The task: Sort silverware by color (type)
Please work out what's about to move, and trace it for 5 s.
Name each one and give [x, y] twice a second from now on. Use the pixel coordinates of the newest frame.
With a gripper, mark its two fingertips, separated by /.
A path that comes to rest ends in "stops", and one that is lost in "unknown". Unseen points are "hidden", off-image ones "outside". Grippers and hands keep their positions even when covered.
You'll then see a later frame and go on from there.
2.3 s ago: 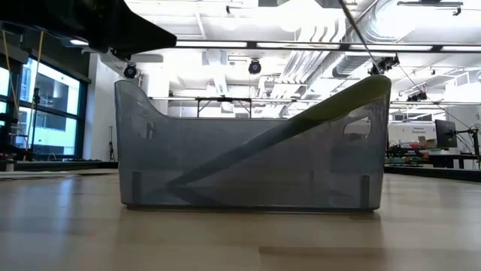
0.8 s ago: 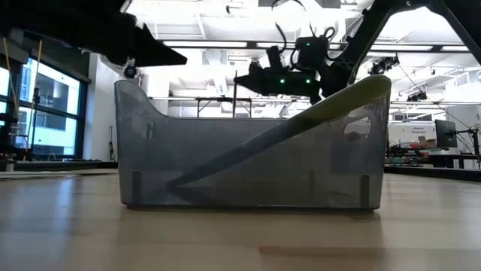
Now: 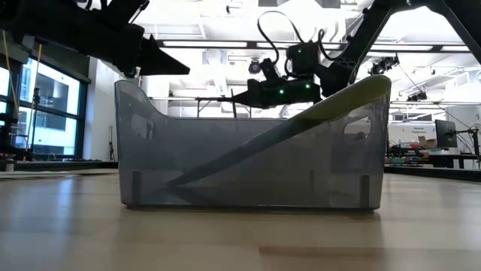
thin dark utensil: [234, 111] [240, 111] [250, 111] hidden hidden hidden hidden hidden hidden hidden hidden
robot's left gripper: [189, 70]/[189, 70] [189, 71]/[189, 71] [189, 71]/[189, 71] [189, 71]/[189, 71] [190, 81]/[191, 81] [169, 111]/[169, 111] [49, 151]/[50, 151] [25, 170]/[28, 171] [17, 173]/[17, 173] [27, 171]/[27, 170] outside
robot's right gripper: [233, 103]/[233, 103] [239, 100]/[239, 100] [258, 116]/[258, 116] [277, 129]/[277, 129] [280, 123]/[280, 123] [287, 88]/[287, 88] [297, 59]/[297, 59] [298, 51]/[298, 51] stops

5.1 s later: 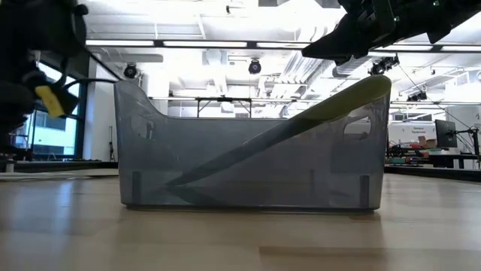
olive green plastic knife: [284, 130] [284, 130] [284, 130] [284, 130] [277, 135] [270, 137] stops
white and teal knife: [53, 175] [91, 140] [129, 106] [167, 72] [179, 58] [179, 53] [182, 47] [202, 48] [226, 62] [244, 81] [252, 103]
robot's left gripper: outside outside [17, 138]/[17, 135] [121, 82]/[121, 76] [140, 73]/[140, 67] [144, 63]/[144, 57] [146, 62]/[146, 50] [169, 64]/[165, 43] [172, 64]/[167, 48] [173, 65]/[169, 50] [164, 86]/[159, 74]
robot's right gripper: [302, 52]/[302, 52] [303, 53]/[303, 53] [296, 64]/[296, 64] [233, 69]/[232, 62] [177, 74]/[174, 50] [171, 64]/[168, 49] [173, 54]/[172, 51] [211, 28]/[211, 27] [213, 40]/[213, 40] [241, 67]/[241, 67] [250, 113]/[250, 114]

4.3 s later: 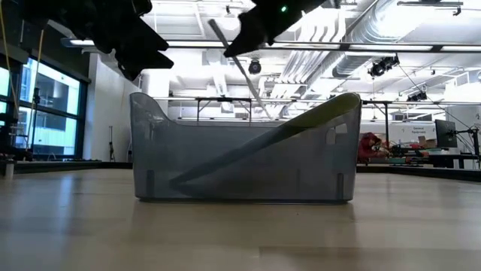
translucent gray plastic bin: [245, 154] [245, 154] [245, 154] [245, 154] [250, 154] [256, 154] stops
olive green plastic knife: [270, 137] [270, 137] [270, 137] [270, 137] [275, 137] [281, 137] stops
white and teal knife: [240, 70] [250, 98] hidden hidden hidden hidden hidden hidden hidden hidden hidden
robot's left gripper: [172, 65]/[167, 49] [172, 72]/[168, 59] [143, 125]/[136, 119] [155, 145]/[151, 143] [168, 150]/[167, 150] [181, 143]/[180, 143] [162, 113]/[162, 113] [157, 93]/[157, 93] [152, 90]/[152, 90] [145, 81]/[145, 81] [128, 62]/[128, 62]
robot's right gripper: [225, 55]/[226, 54] [247, 99]/[247, 99] [250, 130]/[250, 130] [261, 105]/[262, 107] [346, 135]/[346, 135] [313, 143]/[313, 143] [305, 109]/[305, 109] [339, 82]/[339, 82] [356, 81]/[356, 81] [364, 81]/[364, 81] [364, 85]/[364, 85]

